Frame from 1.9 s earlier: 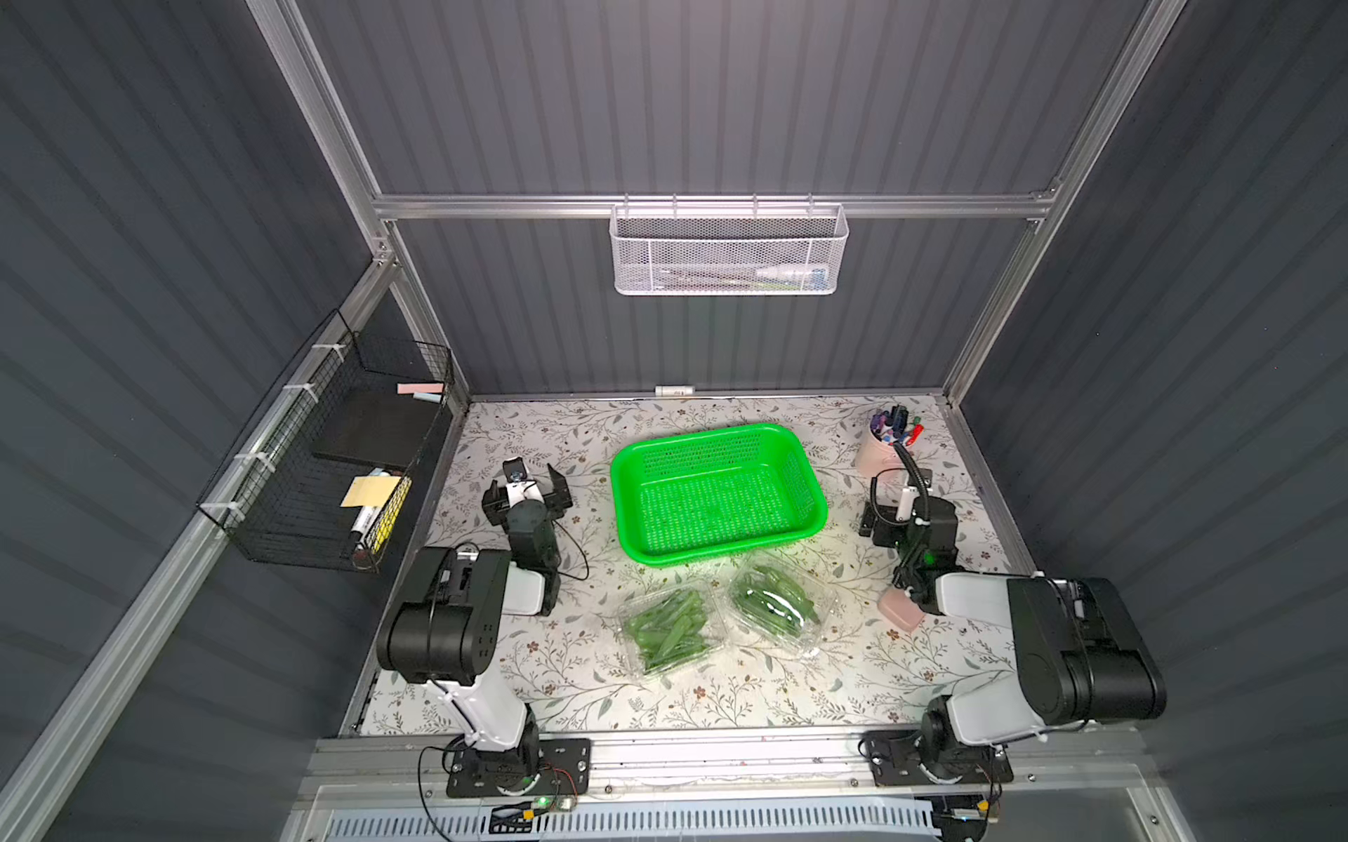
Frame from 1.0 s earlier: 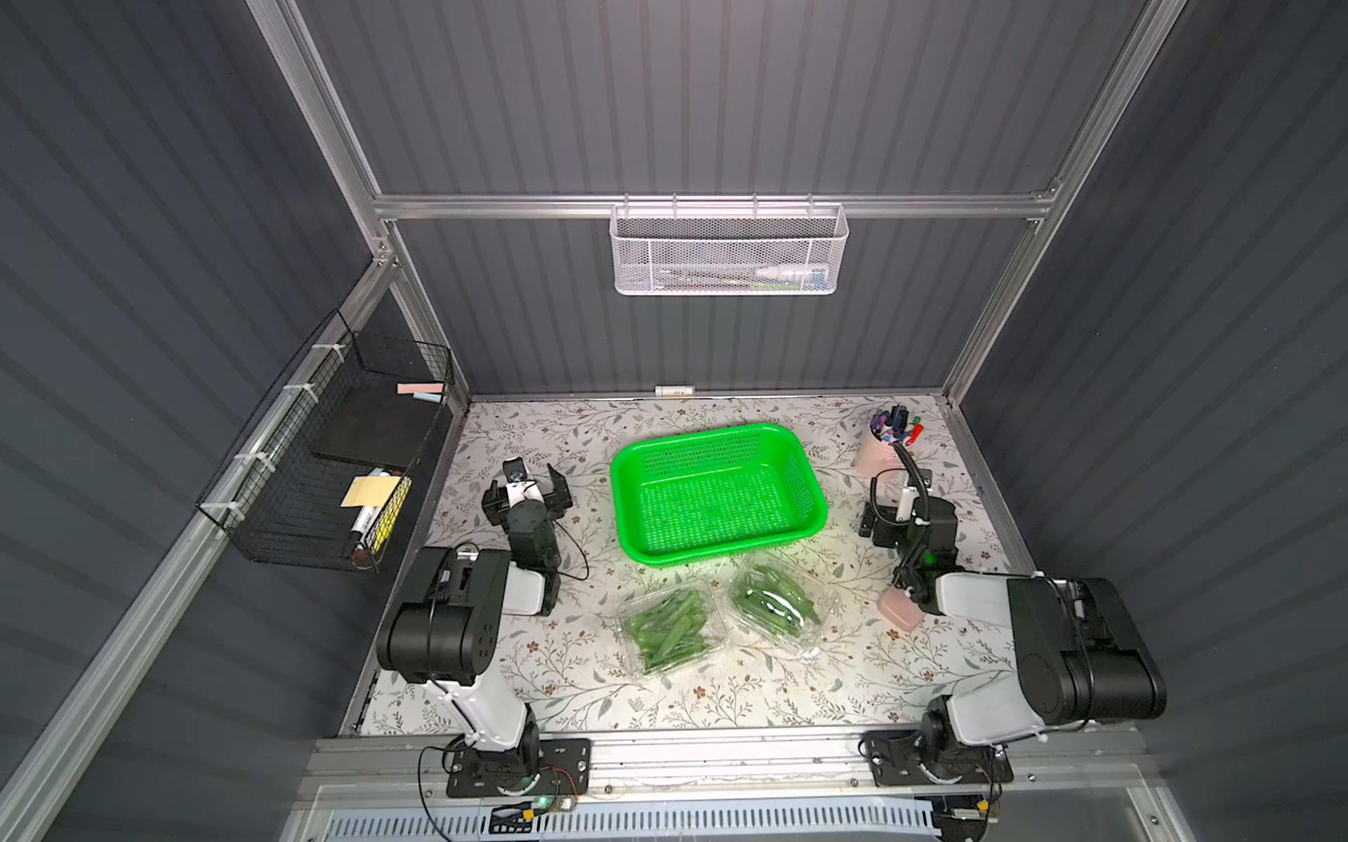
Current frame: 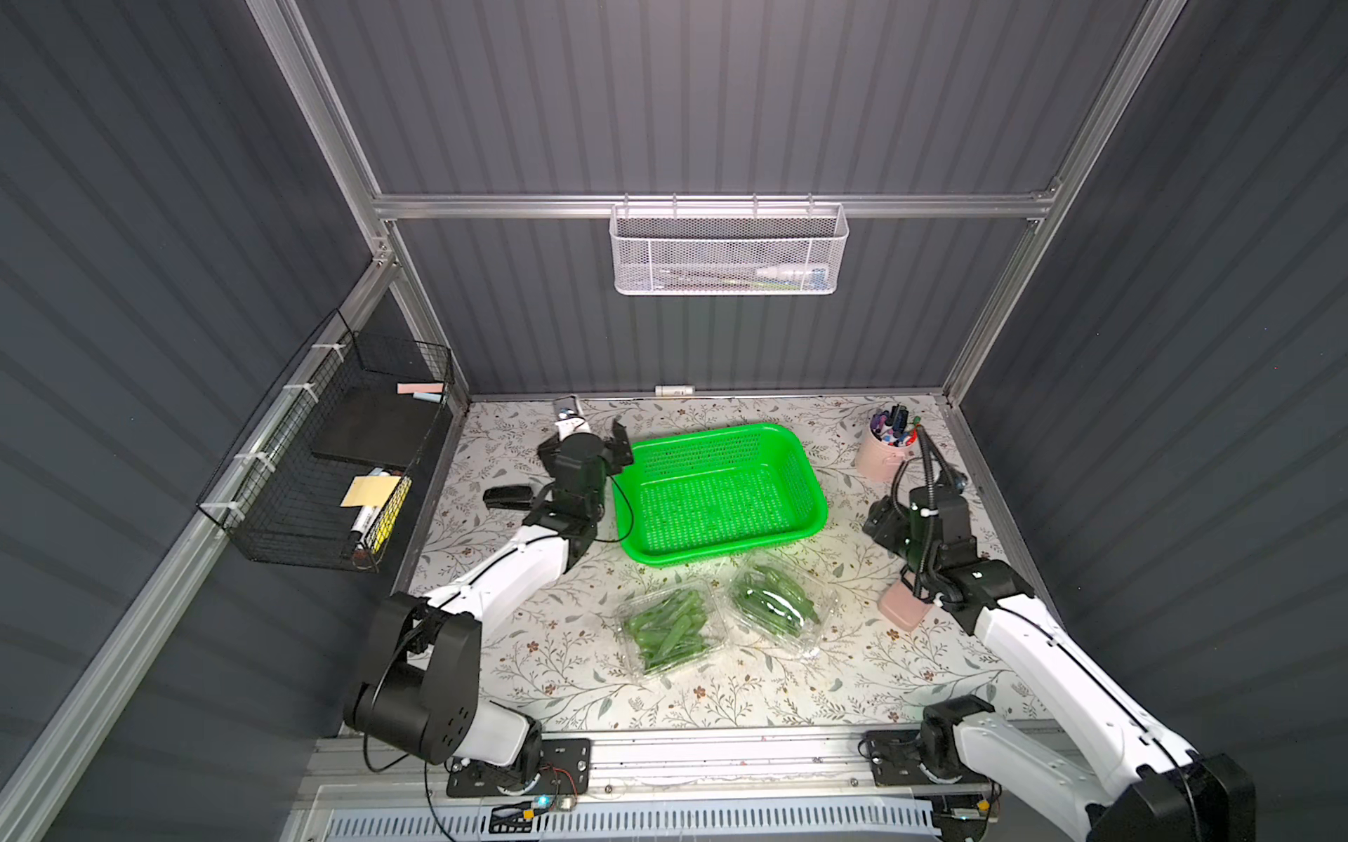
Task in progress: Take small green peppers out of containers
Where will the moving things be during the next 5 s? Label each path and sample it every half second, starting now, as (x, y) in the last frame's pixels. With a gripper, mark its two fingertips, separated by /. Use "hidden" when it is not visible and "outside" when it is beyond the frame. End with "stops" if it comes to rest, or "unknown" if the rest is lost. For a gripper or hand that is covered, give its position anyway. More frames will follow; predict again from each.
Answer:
green plastic basket: (718, 493) (718, 493) (718, 493) (714, 478) (695, 453) stops
clear pepper container: (775, 602) (775, 602) (773, 602) (769, 589) (752, 583) (749, 583) (749, 581) (758, 572) (781, 556) stops
small green pepper: (781, 596) (781, 596) (779, 596) (775, 585) (760, 579) (758, 579) (757, 577) (764, 568) (784, 552) stops
small green pepper: (769, 602) (769, 602) (767, 602) (762, 589) (748, 579) (745, 579) (744, 578) (752, 571) (775, 558) stops
robot's left gripper: (563, 435)/(615, 423) (724, 460)/(770, 481) (742, 535)/(779, 567) (713, 507)/(754, 535) (705, 475)/(748, 496) (723, 487)/(765, 513) (728, 529)/(766, 554) (731, 531)/(769, 555) (729, 519)/(769, 543) (750, 483)/(791, 505) (772, 499)/(813, 523)
robot's right gripper: (875, 507)/(912, 528) (827, 603)/(863, 619) (806, 606)/(839, 623) (800, 597)/(833, 613) (791, 585)/(822, 601) (783, 616)/(814, 628) (769, 604)/(800, 614) (785, 543)/(812, 561) (820, 536)/(851, 555) (819, 553)/(846, 575) (810, 555)/(833, 579)

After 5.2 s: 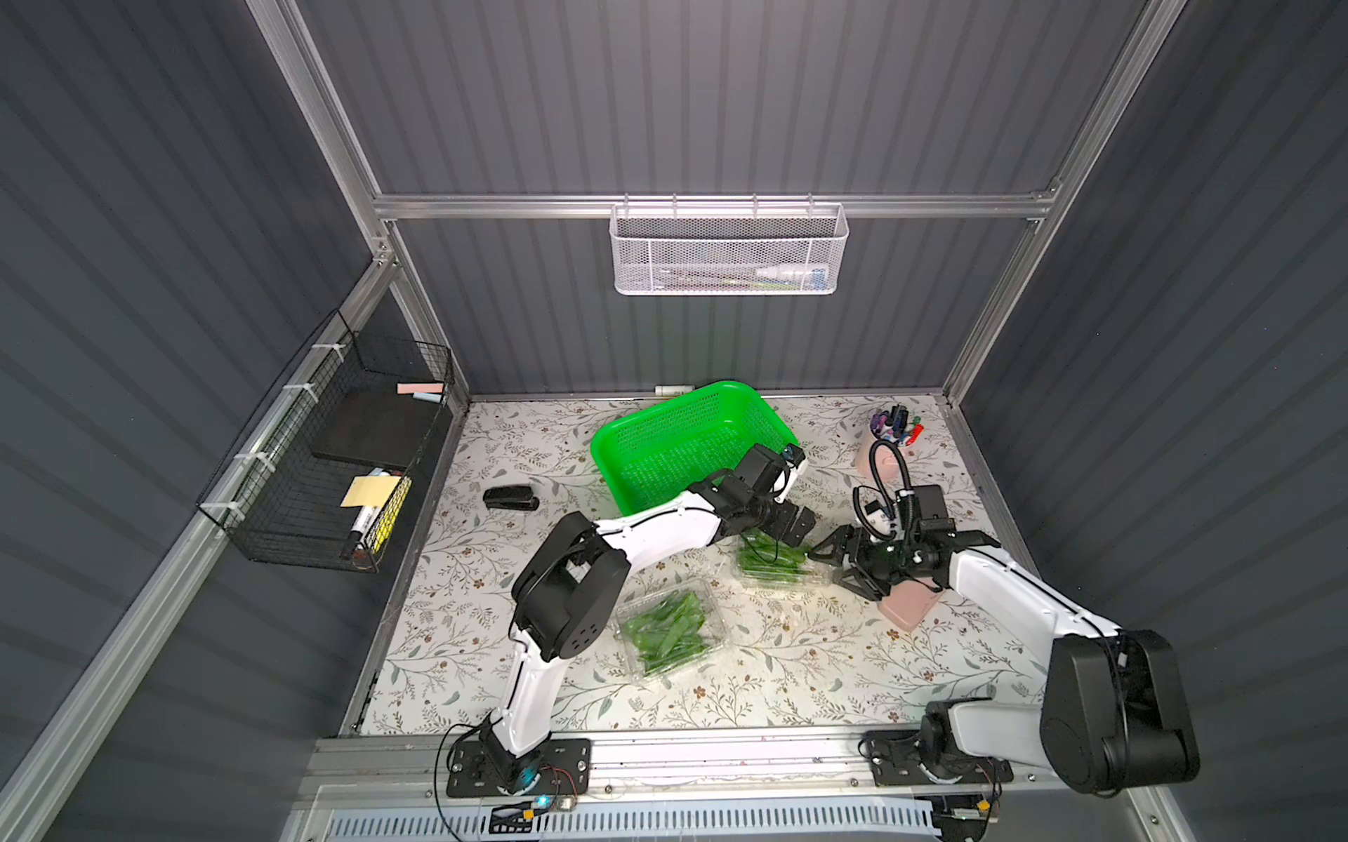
clear pepper container: (773, 558) (770, 558) (763, 557) (756, 557) (749, 561) (746, 565) (745, 569) (744, 572) (737, 568) stops
small green pepper: (777, 554) (775, 554) (768, 553) (760, 553) (753, 557) (750, 563) (749, 566) (748, 568) (741, 563) (739, 560) hidden
small green pepper: (767, 560) (764, 560) (757, 559) (749, 559) (743, 563) (740, 568) (738, 571) (737, 574) (730, 570) (729, 567) hidden
robot's left gripper: (772, 498)/(813, 523) (775, 506)/(814, 530) (782, 509)/(819, 533) (775, 508)/(811, 530) (767, 510)/(804, 531) (741, 513)/(780, 533) (723, 525)/(762, 544) (726, 528)/(764, 546) (735, 520)/(772, 539) (717, 495)/(759, 518) (755, 523)/(793, 566)
robot's right gripper: (810, 555)/(833, 578) (809, 553)/(830, 576) (806, 551)/(824, 573) (800, 550)/(814, 573) (797, 555)/(810, 578) (793, 564)/(807, 587) (789, 568)/(803, 590) (786, 563)/(798, 583) (779, 553)/(786, 564) (781, 555)/(784, 560) (783, 544)/(786, 549)

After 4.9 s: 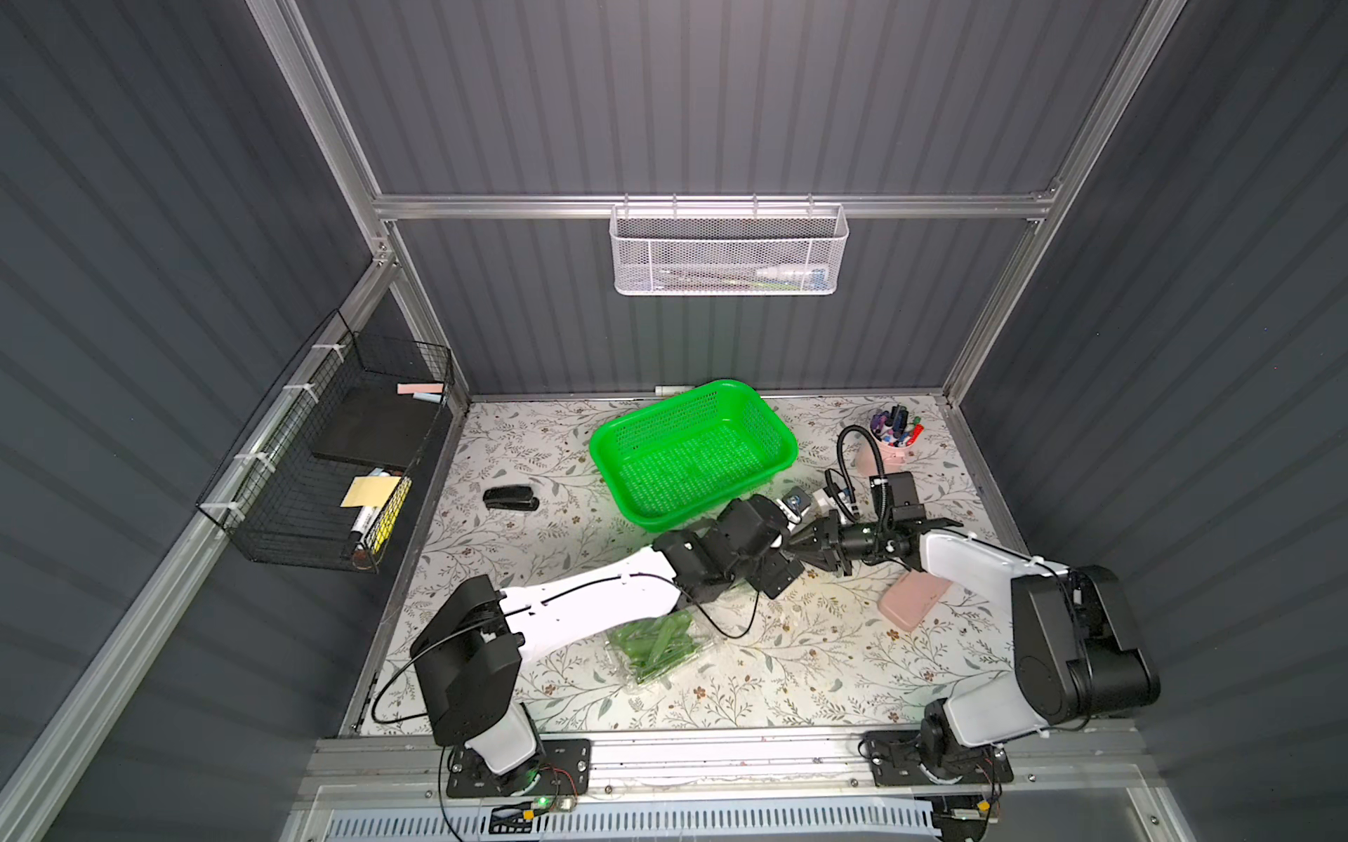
robot's left gripper: (752, 515)/(792, 557) (738, 524)/(775, 562) (746, 519)/(783, 556) (752, 516)/(789, 548) (754, 514)/(793, 549) (732, 470)/(780, 496) (743, 480)/(789, 507) (743, 499)/(788, 525) (731, 509)/(775, 533) (707, 512)/(752, 530) (685, 524)/(728, 534)
robot's right gripper: (783, 546)/(786, 551) (784, 545)/(787, 550) (784, 544)/(789, 553) (799, 536)/(810, 553) (810, 548)/(824, 568) (801, 545)/(813, 565) (798, 535)/(807, 552) (790, 524)/(797, 541) (778, 526)/(786, 542) stops

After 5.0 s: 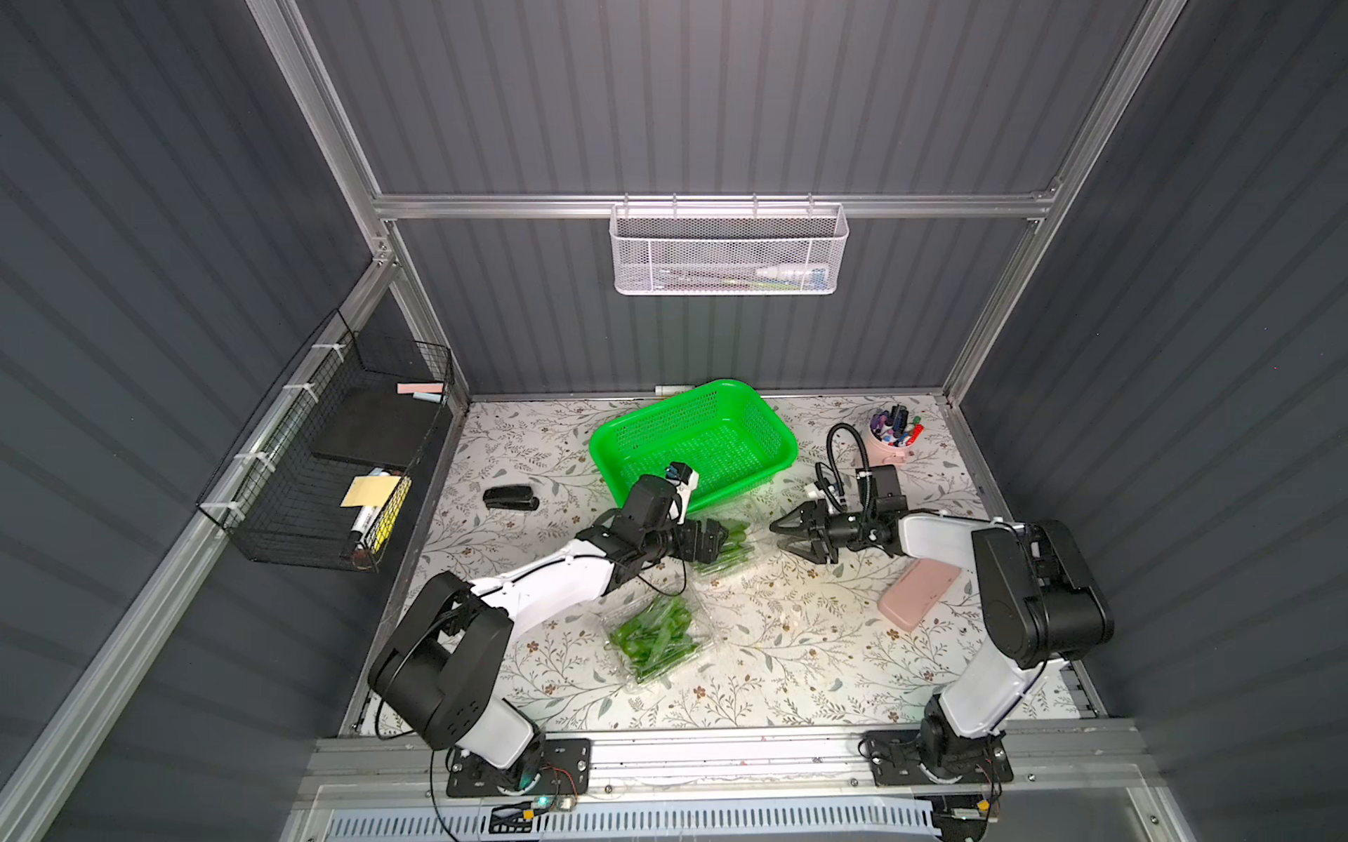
clear pepper container: (725, 545) (719, 545) (716, 544) (716, 541) (725, 533) (729, 524) (732, 522) (738, 520) (744, 520) (770, 527) (794, 528)
small green pepper: (731, 541) (725, 541) (720, 540) (720, 537) (727, 528) (731, 520) (734, 518) (740, 518) (746, 518) (774, 525) (798, 526)
small green pepper: (727, 552) (719, 551) (714, 549) (714, 545) (720, 537) (725, 528) hidden (733, 524) (738, 522) (764, 529) (787, 530)
robot's left gripper: (685, 524)/(728, 534) (674, 525)/(716, 532) (664, 526)/(707, 531) (670, 525)/(712, 529) (677, 520)/(718, 527) (681, 515)/(722, 522) (672, 502)/(717, 516) (702, 524)/(746, 544) (700, 527)/(745, 541) (708, 533)/(752, 548) (754, 536)/(789, 557)
robot's right gripper: (771, 529)/(778, 545) (771, 531)/(778, 546) (766, 522)/(774, 537) (758, 526)/(767, 540) (743, 518)/(751, 531) (735, 520)/(738, 527) (736, 523)/(738, 528) (748, 506)/(750, 512) (759, 511)/(760, 517) (778, 513)/(779, 519) (829, 506)/(829, 511)

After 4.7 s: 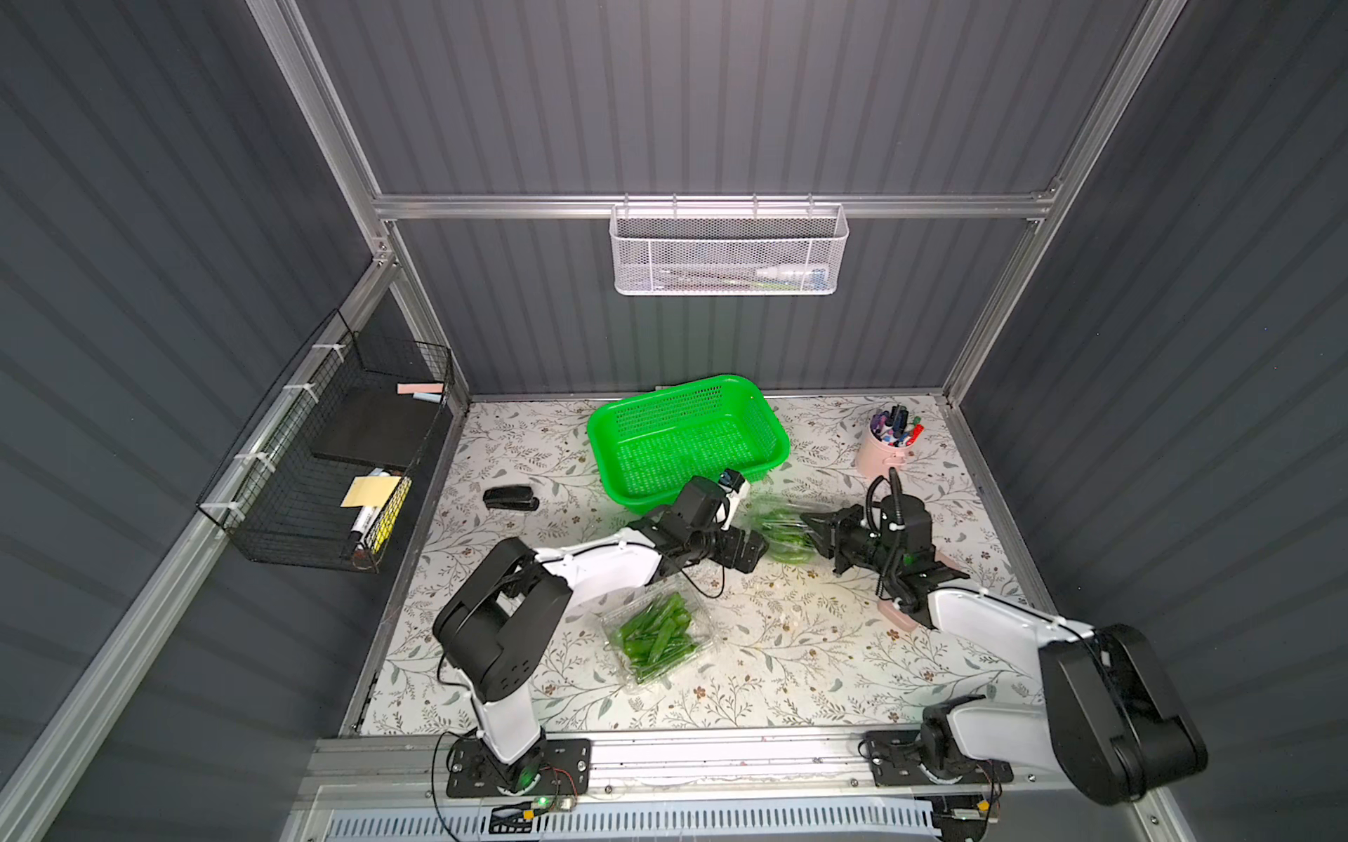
clear pepper container: (784, 530) (800, 527) (815, 523) (813, 516) (811, 514) (815, 530) (817, 534) (819, 538) (808, 537) (787, 536) (775, 539)
small green pepper: (788, 528) (805, 525) (819, 521) (817, 514) (815, 512) (819, 528) (821, 531) (823, 534) (813, 534) (793, 533) (781, 536)
small green pepper: (777, 533) (794, 528) (809, 523) (807, 516) (805, 514) (809, 528) (811, 532) (812, 536) (802, 535) (781, 533) (768, 536)
robot's left gripper: (727, 528)/(768, 546) (764, 541)/(797, 561) (770, 541)/(800, 555) (781, 525)/(809, 535) (769, 517)/(801, 524) (750, 506)/(787, 512) (734, 469)/(775, 476) (693, 458)/(740, 455) (681, 460)/(728, 453) stops
robot's right gripper: (803, 516)/(803, 522) (831, 513)/(831, 518) (828, 509)/(828, 514) (821, 510)/(822, 514) (821, 505)/(821, 510) (842, 491)/(838, 515) (873, 450)/(890, 472) (826, 518)/(850, 527) (823, 528)/(842, 533) (791, 538)/(805, 543) (783, 542)/(804, 544)

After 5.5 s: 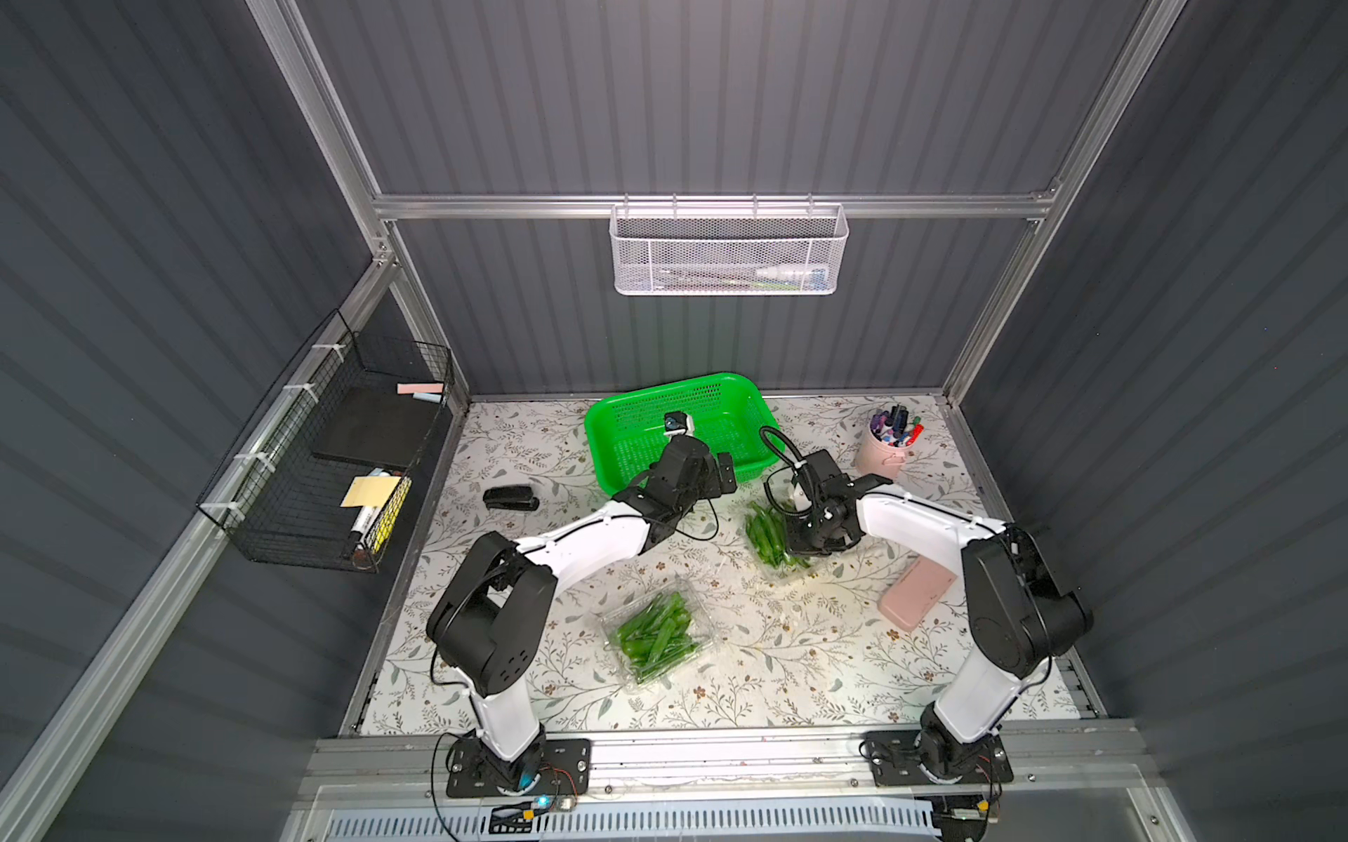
small green pepper: (779, 535) (777, 510) (717, 429) (678, 428) (678, 429) (678, 429) (678, 429) (678, 429) (678, 429) hidden hidden
small green pepper: (767, 533) (779, 530) (784, 529) (784, 533) (784, 536) (784, 538) (785, 539) (786, 539) (786, 539) (773, 494) (762, 457)
robot's left gripper: (684, 466)/(731, 460) (685, 466)/(732, 460) (658, 466)/(706, 458) (768, 474)/(813, 491) (770, 505)/(811, 522) (770, 512)/(797, 523) (781, 511)/(795, 517) (785, 516)/(795, 520) (794, 518)/(796, 519) (816, 479)/(818, 480) (708, 369)/(711, 369)
robot's right gripper: (788, 549)/(797, 548) (781, 508)/(788, 508) (715, 406)/(732, 409) (820, 442)/(839, 449) (866, 477)/(884, 486) (857, 482)/(873, 491) (857, 482)/(873, 491) (857, 482)/(872, 491) (856, 481)/(872, 489) (855, 479)/(870, 488) (840, 482)/(855, 490)

